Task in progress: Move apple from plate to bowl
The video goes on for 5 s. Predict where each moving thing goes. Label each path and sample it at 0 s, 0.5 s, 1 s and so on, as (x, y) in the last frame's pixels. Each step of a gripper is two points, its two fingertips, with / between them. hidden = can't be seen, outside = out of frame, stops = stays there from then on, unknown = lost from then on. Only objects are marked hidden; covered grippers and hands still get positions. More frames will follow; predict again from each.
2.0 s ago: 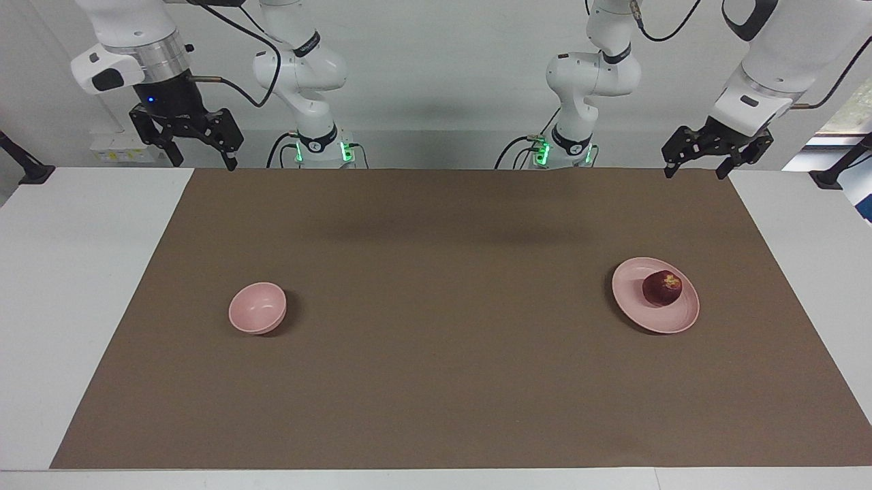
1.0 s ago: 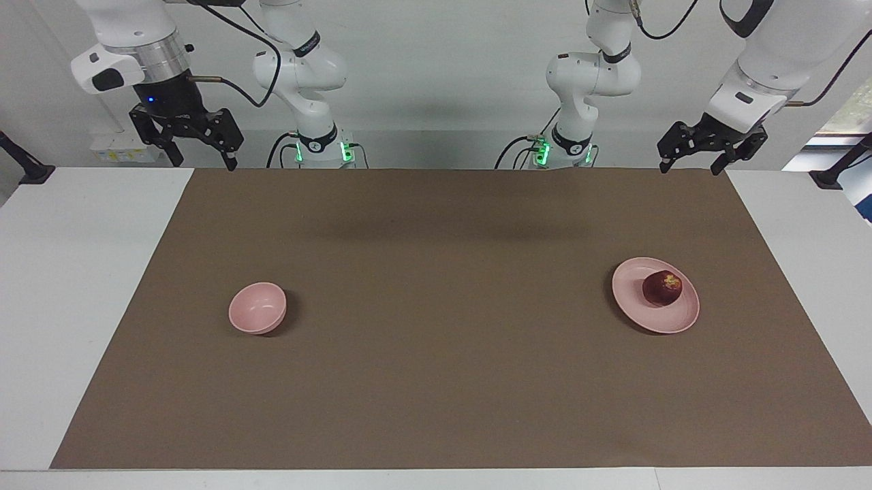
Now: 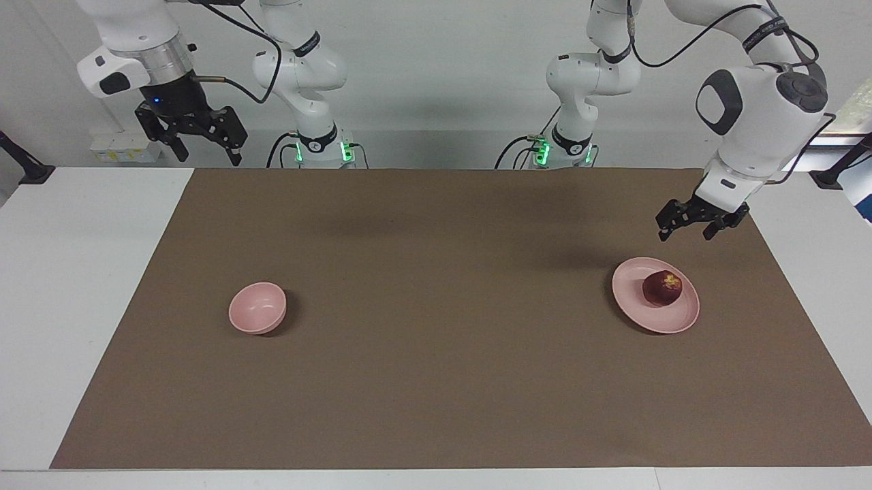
red apple: (662, 287) (662, 287) (662, 287) (661, 287) (643, 282) (601, 278) (557, 268) (504, 253) (450, 225) (416, 207) (411, 207)
robot's left gripper: (663, 239)/(704, 238) (656, 274)/(694, 273) (643, 288)/(679, 287) (642, 290)/(671, 287) (624, 284)/(648, 278) (567, 283)/(585, 267) (521, 274)/(533, 255) (476, 256)/(481, 235) (429, 221)/(433, 199) (409, 217)/(412, 195) (401, 215)/(403, 192)
robot's right gripper: (185, 158)/(235, 162) (190, 155)/(239, 158) (197, 156)/(247, 153) (208, 171)/(257, 167) (257, 196)/(300, 181) (323, 237)/(352, 212) (356, 239)/(379, 212) (377, 244)/(395, 216) (395, 246)/(406, 218) (390, 224)/(395, 194) (394, 226)/(399, 195)

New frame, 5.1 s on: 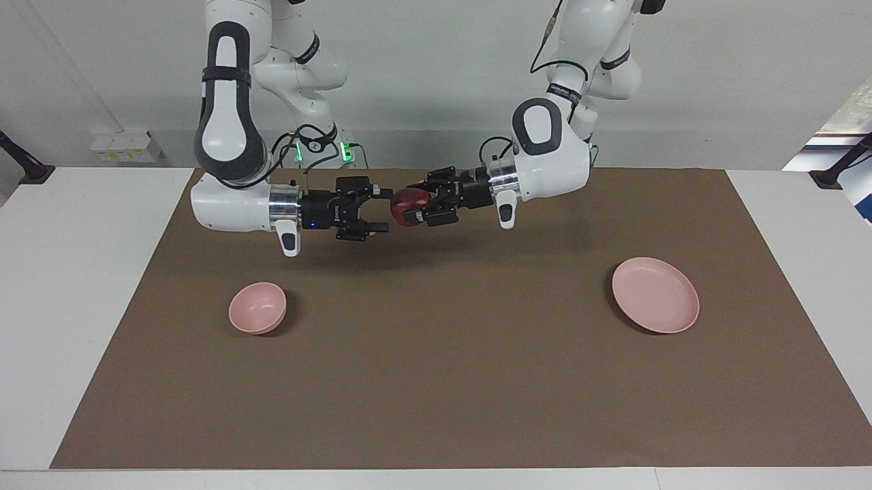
red apple: (410, 207) (401, 207) (401, 207) (400, 208) (388, 213) (357, 224) (305, 250) (259, 283) (250, 302) (256, 309) (259, 310)
robot's left gripper: (400, 216)/(401, 193) (395, 215)/(397, 192) (396, 216)/(397, 193) (400, 220)/(400, 193) (433, 249)/(432, 225) (489, 278)/(498, 257) (543, 295)/(562, 274) (600, 266)/(632, 257) (639, 220)/(684, 216) (648, 208)/(695, 205) (650, 208)/(697, 205)
robot's right gripper: (395, 227)/(401, 196) (399, 222)/(405, 191) (401, 221)/(406, 193) (400, 222)/(405, 194) (371, 228)/(384, 201) (339, 238)/(358, 214) (278, 265)/(307, 244) (233, 286)/(265, 267) (235, 315)/(264, 294) (235, 317)/(268, 294) (243, 291)/(282, 272)

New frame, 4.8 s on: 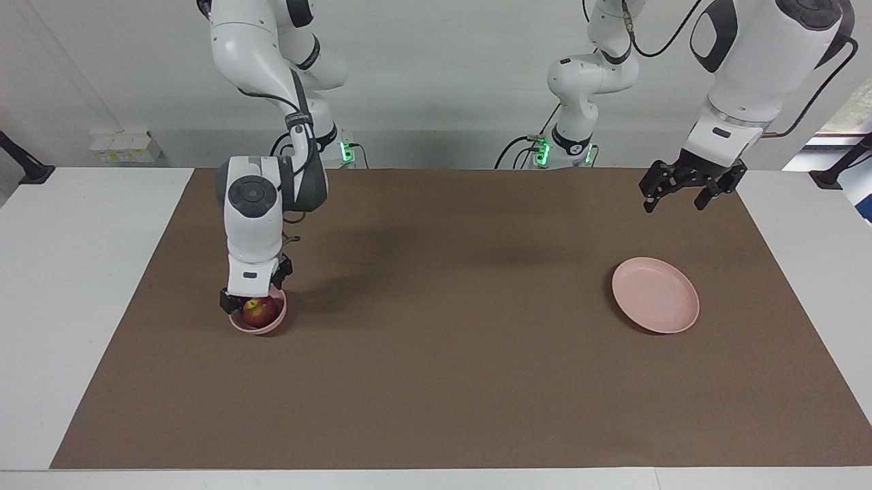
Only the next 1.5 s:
robot's right gripper: (239, 310)/(273, 287) (251, 265)/(295, 256) (248, 254)/(291, 259) (228, 199)/(274, 204)

